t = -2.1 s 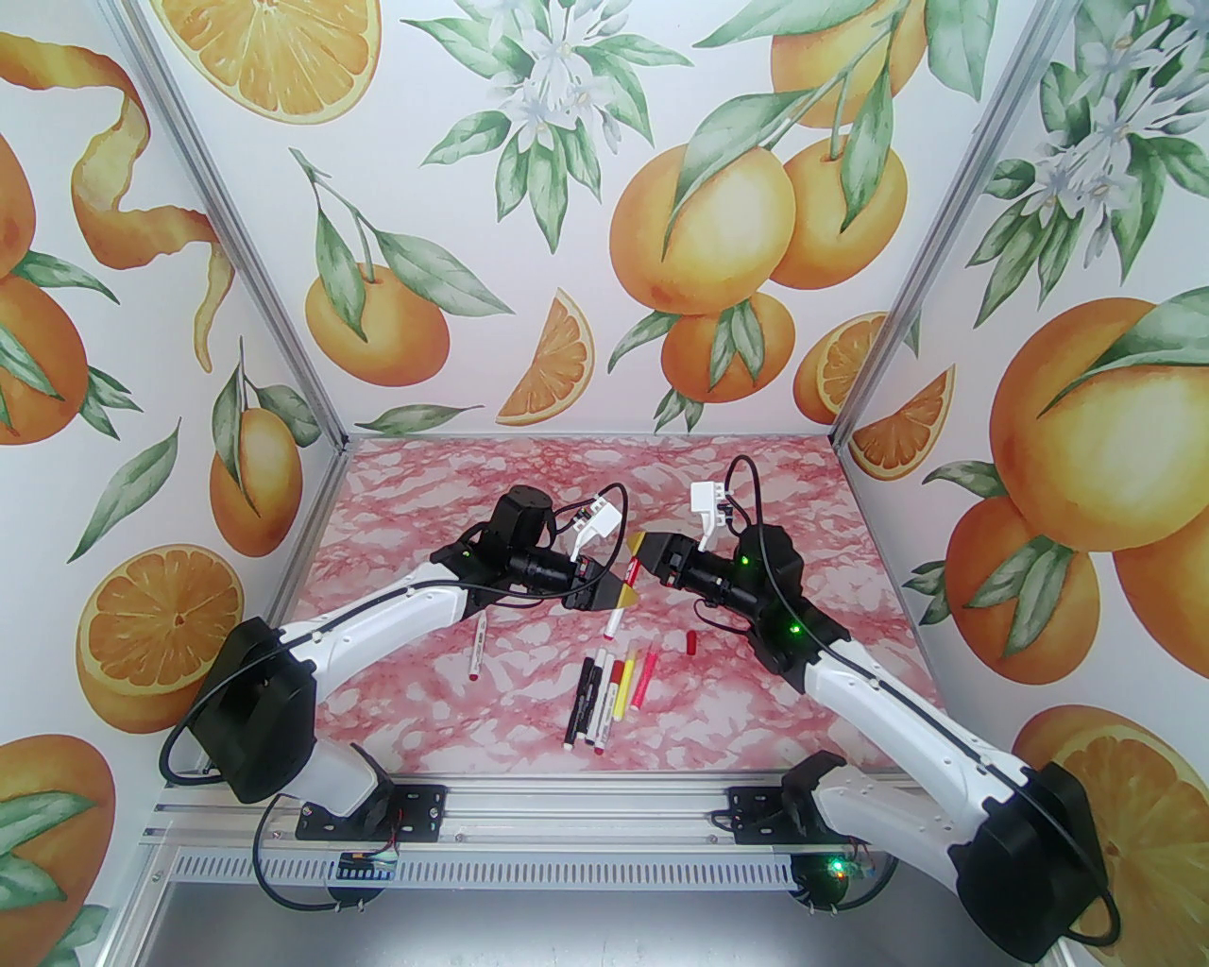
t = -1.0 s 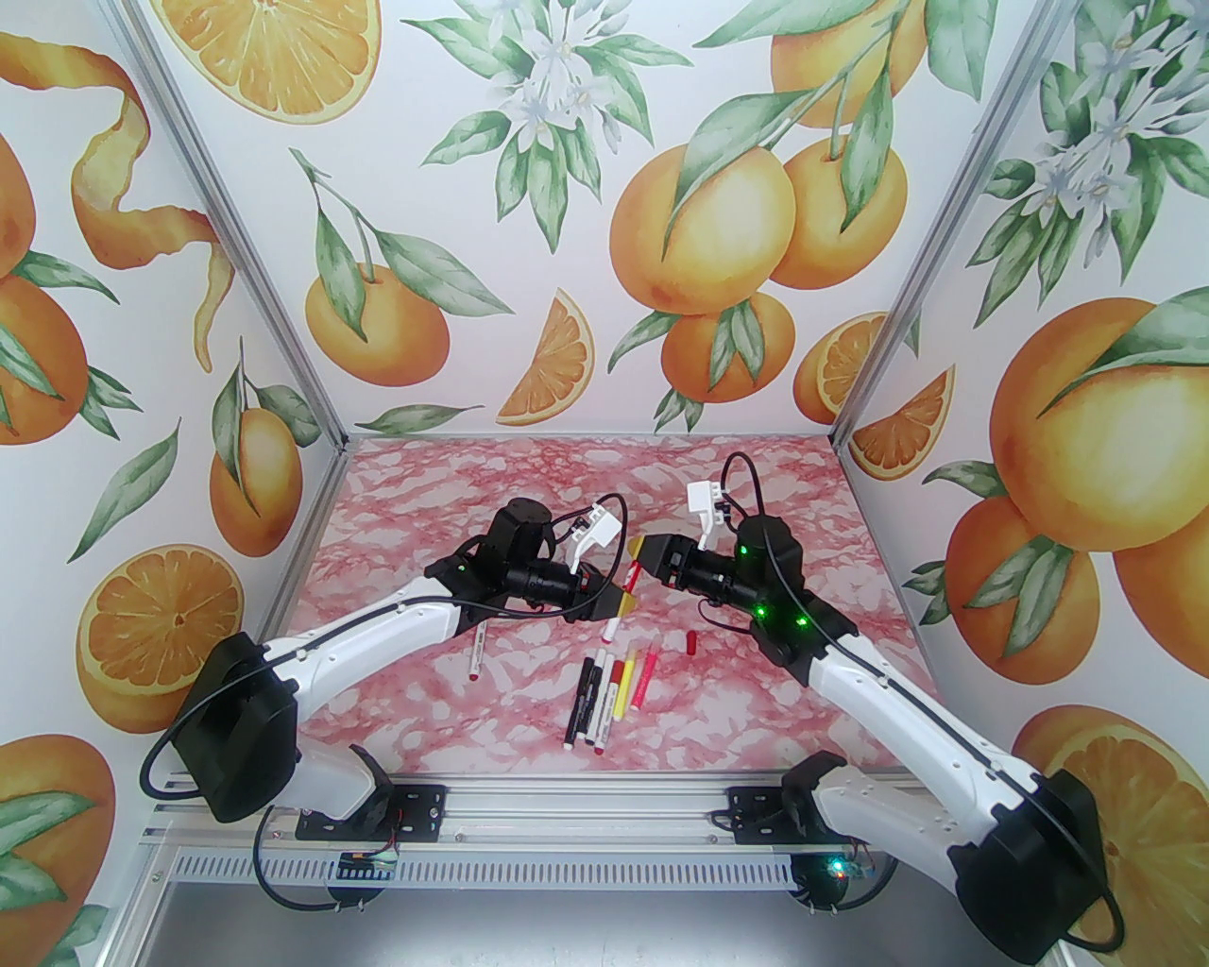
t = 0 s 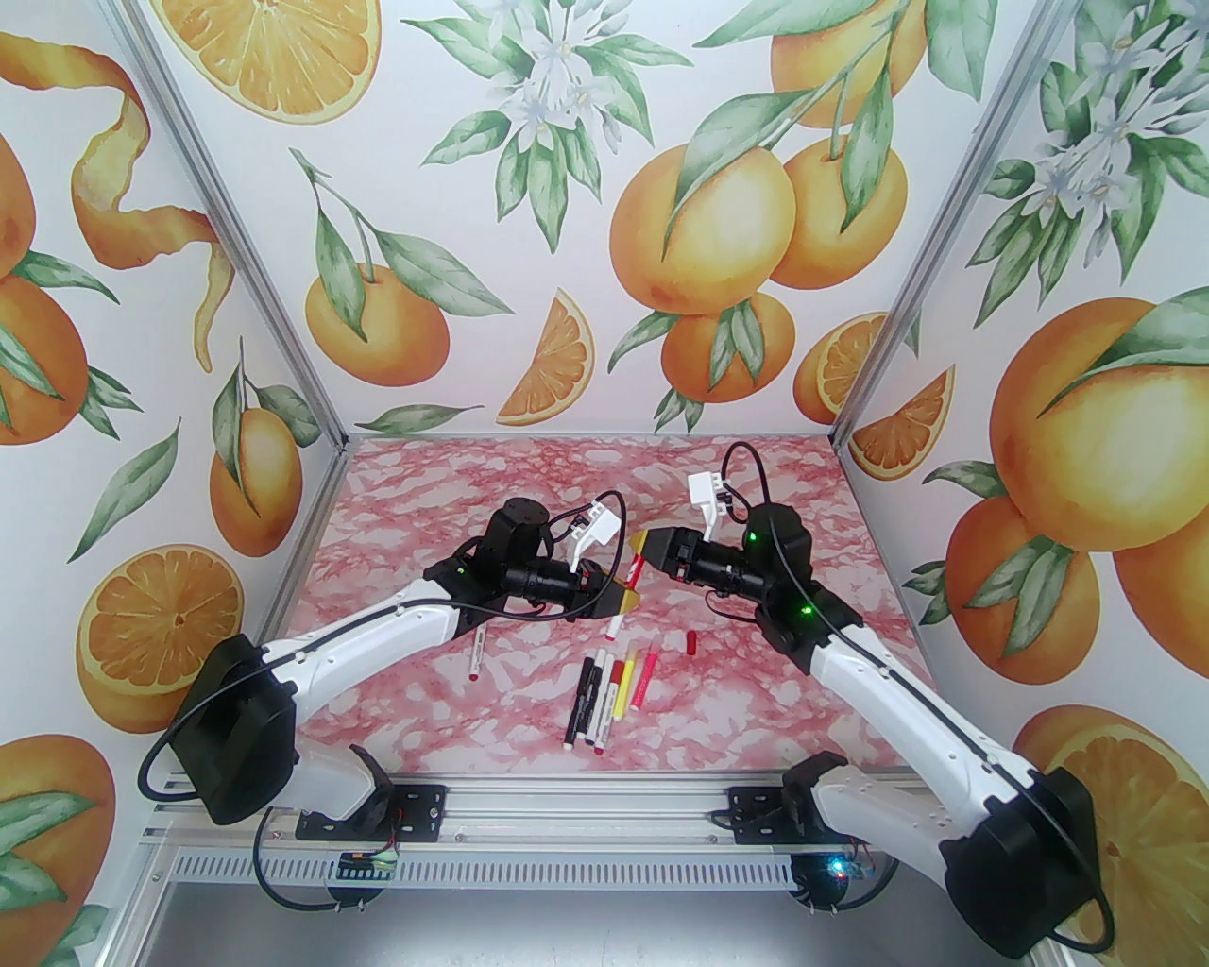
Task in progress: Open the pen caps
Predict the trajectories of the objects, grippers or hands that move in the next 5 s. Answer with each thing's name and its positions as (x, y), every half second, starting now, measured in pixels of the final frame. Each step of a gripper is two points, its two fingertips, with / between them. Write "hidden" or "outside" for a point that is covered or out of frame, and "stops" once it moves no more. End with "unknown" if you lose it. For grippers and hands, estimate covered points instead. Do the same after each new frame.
white marker with red cap: (625, 595) (625, 592) (626, 588) (627, 581) (628, 577) (629, 574) (629, 571) (625, 632) (621, 627) (617, 606) (616, 604)
left gripper: (635, 602)/(629, 597) (635, 599)/(629, 594) (635, 596)/(629, 590) (635, 591)/(629, 585) (635, 589)/(629, 583) (635, 587)/(629, 582) (635, 586)/(629, 580) (627, 646)/(622, 638) (623, 639)/(618, 633) (622, 617)/(616, 611) (622, 612)/(616, 606)
right gripper: (637, 540)/(640, 553) (636, 537)/(640, 550) (635, 533)/(641, 546) (637, 526)/(642, 537) (638, 521)/(643, 533) (638, 518)/(644, 529) (637, 514)/(643, 526) (685, 437)/(689, 445) (671, 472)/(676, 479) (642, 532)/(647, 540) (629, 553)/(635, 567)

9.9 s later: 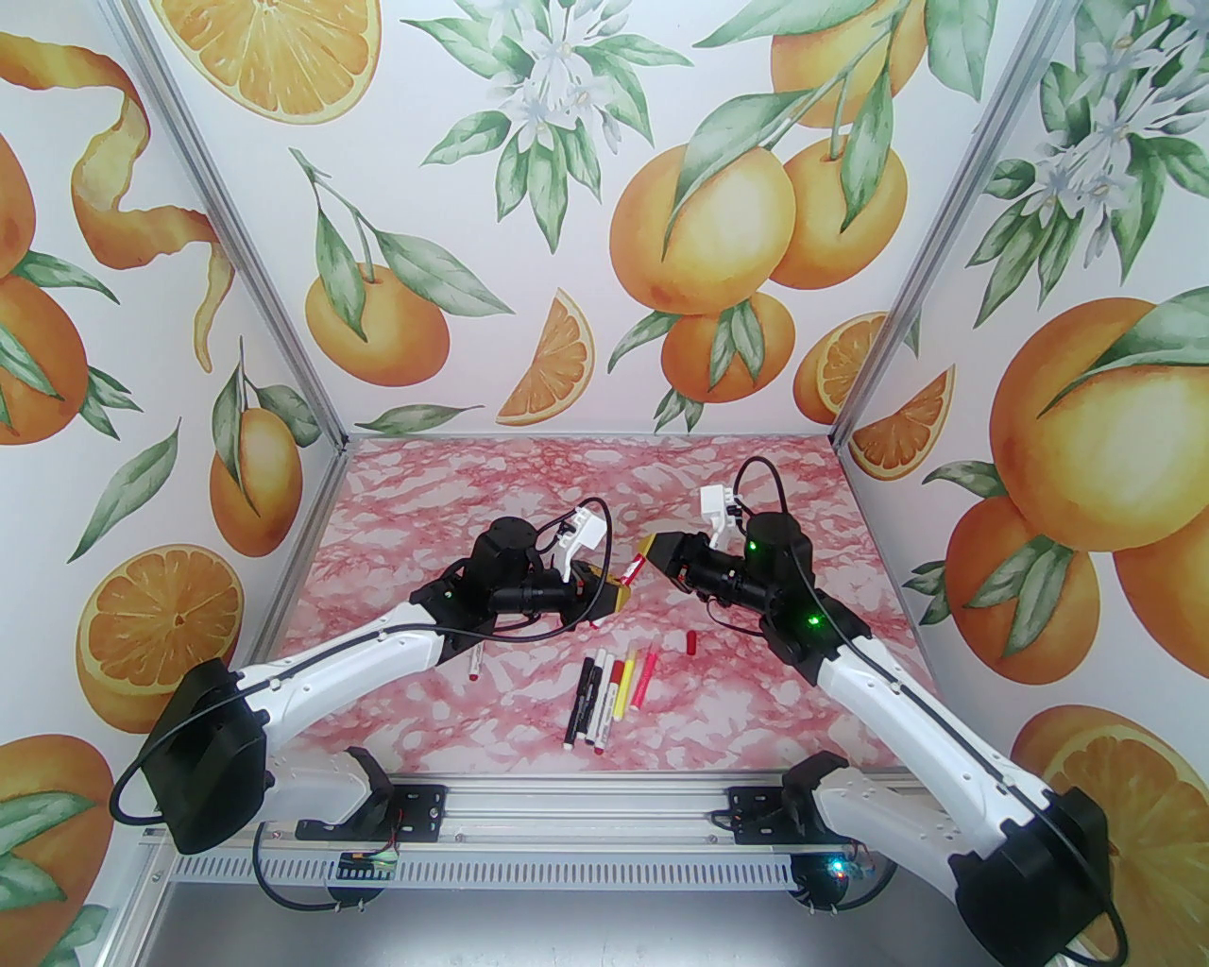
white marker with red cap: (618, 591) (625, 591) (626, 591) (630, 592) (626, 587) (624, 585) (626, 581) (625, 579) (615, 569) (602, 556) (596, 571)
right gripper: (640, 544)/(644, 555) (646, 546)/(649, 557) (644, 546)/(650, 558) (646, 547)/(651, 561) (643, 541)/(647, 553) (631, 538)/(637, 553) (633, 533)/(638, 549) (631, 532)/(636, 548) (624, 522)/(628, 538) (612, 509)/(618, 524) (602, 524)/(608, 539)

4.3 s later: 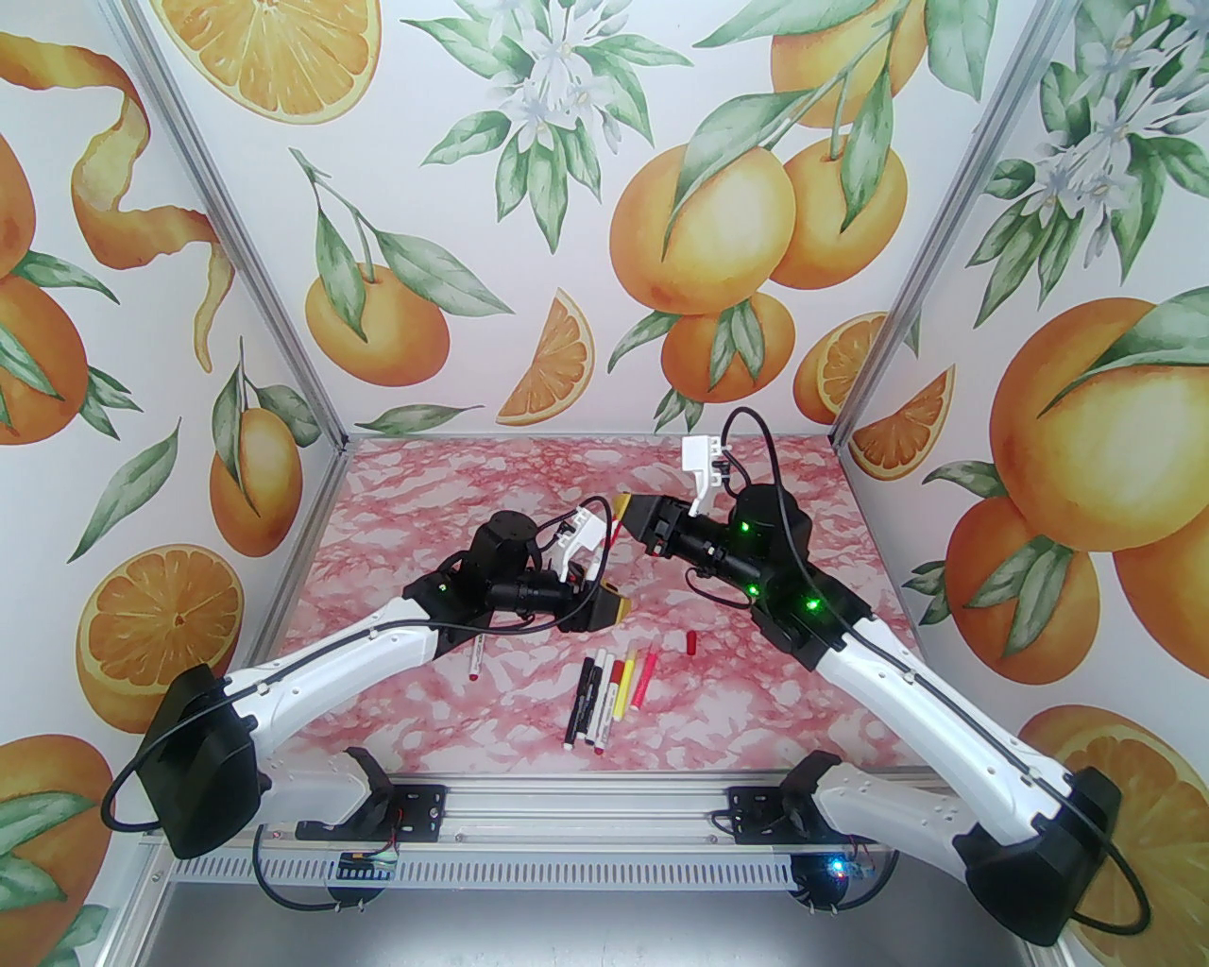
white marker with red cap: (604, 551) (598, 566) (592, 580) (586, 595) (584, 598) (583, 600) (582, 602) (582, 602) (583, 601) (587, 595) (591, 589)
left gripper: (625, 610)/(612, 593) (613, 606)/(602, 589) (601, 602)/(592, 586) (589, 599)/(582, 582) (591, 596)/(583, 580) (592, 593)/(583, 578) (593, 591)/(584, 576) (593, 591)/(586, 576) (595, 590)/(587, 576) (598, 587)/(591, 574) (601, 583)/(594, 570)
right gripper: (616, 504)/(622, 519) (605, 519)/(611, 534) (594, 535)/(601, 548) (584, 550)/(591, 563) (584, 552)/(592, 565) (585, 555)/(593, 568) (586, 557)/(593, 570) (587, 555)/(593, 570) (588, 554)/(594, 568) (591, 549)/(597, 562) (593, 543)/(599, 558)

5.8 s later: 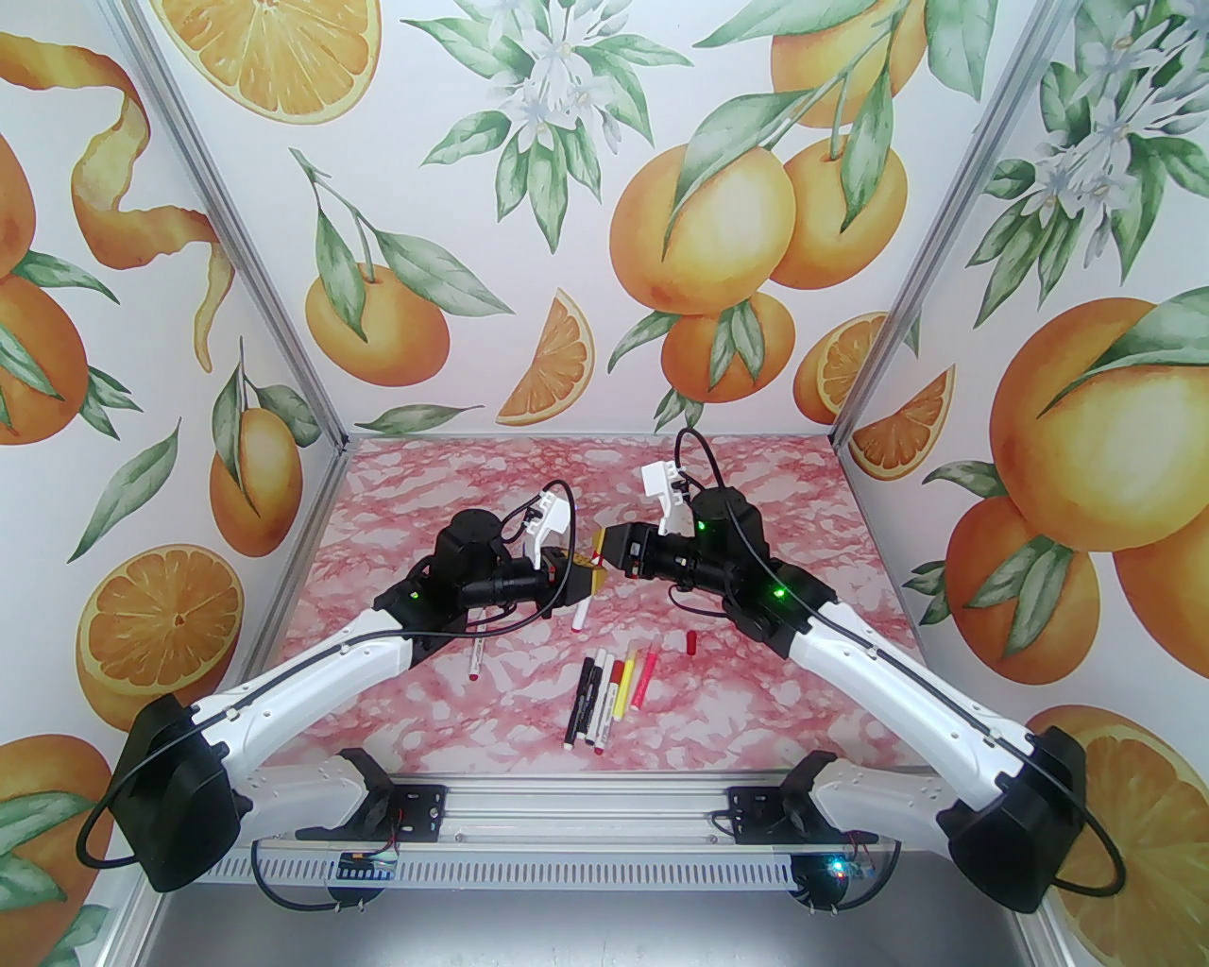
white marker with red cap: (589, 586) (591, 582) (593, 578) (595, 574) (597, 570) (598, 566) (598, 562) (599, 560) (598, 561) (597, 563) (599, 583)
left gripper: (603, 580)/(595, 568) (604, 575)/(596, 564) (604, 570)/(597, 559) (606, 569)/(599, 555) (610, 565)/(603, 553) (609, 560)/(603, 549) (609, 555)/(603, 545) (609, 552)/(603, 542) (609, 553)/(604, 543) (610, 553)/(604, 544) (608, 587)/(601, 578)
right gripper: (593, 540)/(599, 553) (594, 536)/(600, 550) (595, 533)/(601, 546) (597, 529)/(603, 542) (599, 527)/(604, 540) (599, 522)/(604, 535) (599, 517)/(604, 530) (599, 514)/(605, 527) (601, 514)/(608, 527) (603, 514)/(610, 527) (610, 512)/(618, 523)

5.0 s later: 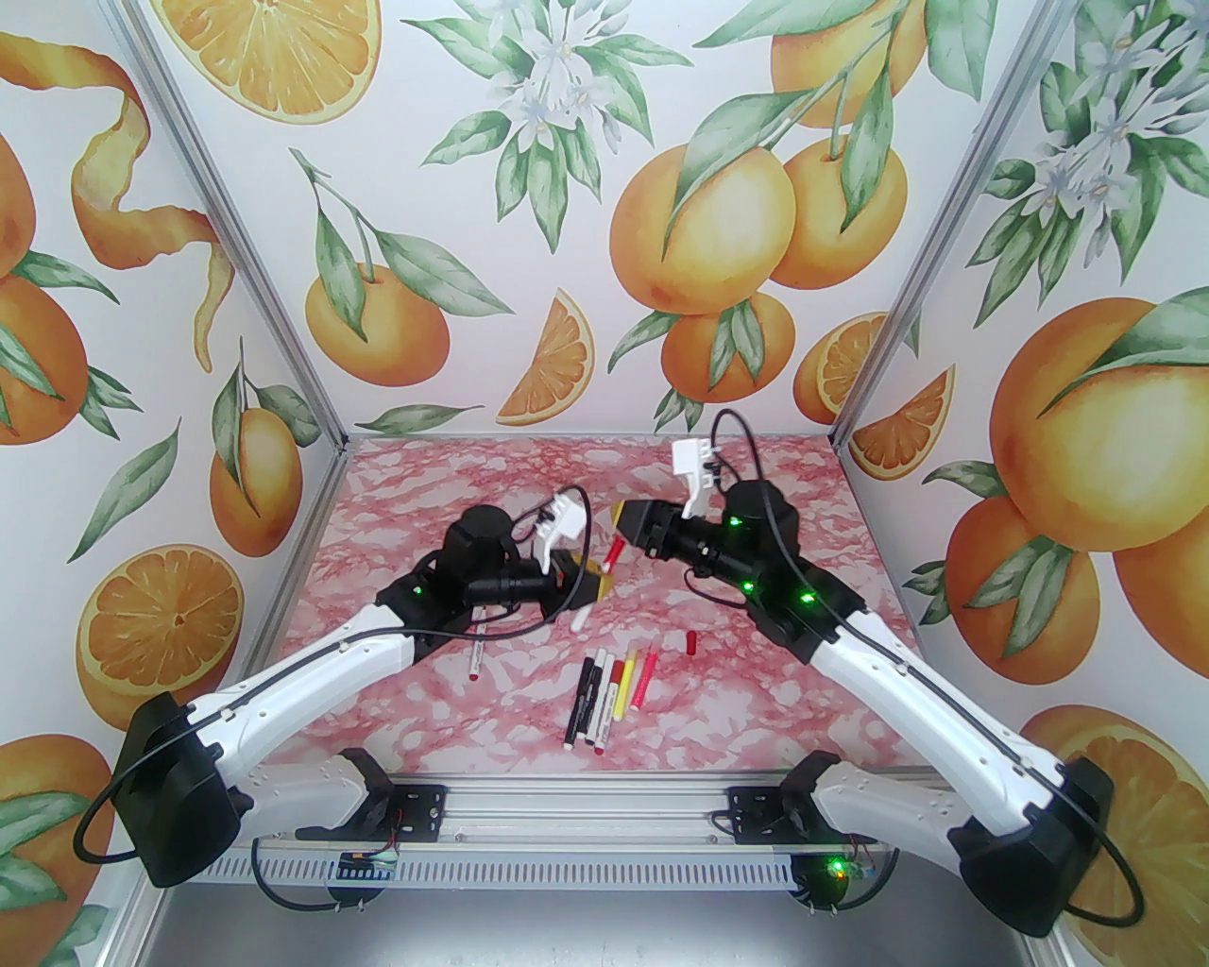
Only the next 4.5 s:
white marker with red cap: (599, 584) (595, 621) (601, 610) (594, 617) (589, 627) (592, 624) (593, 616) (592, 610) stops
left gripper: (608, 587)/(601, 578) (606, 623)/(601, 614) (610, 616)/(603, 599) (606, 622)/(598, 606) (603, 629)/(595, 614) (605, 626)/(598, 611) (608, 621)/(601, 607) (608, 614)/(603, 602) (606, 609)/(600, 598) (603, 605)/(596, 594)
right gripper: (610, 512)/(618, 523) (627, 499)/(637, 506) (642, 565)/(657, 553) (634, 586)/(645, 575) (623, 601)/(631, 595) (621, 594)/(628, 595) (625, 588)/(631, 593) (634, 582)/(637, 588) (634, 577)/(639, 580) (628, 573)/(635, 570)

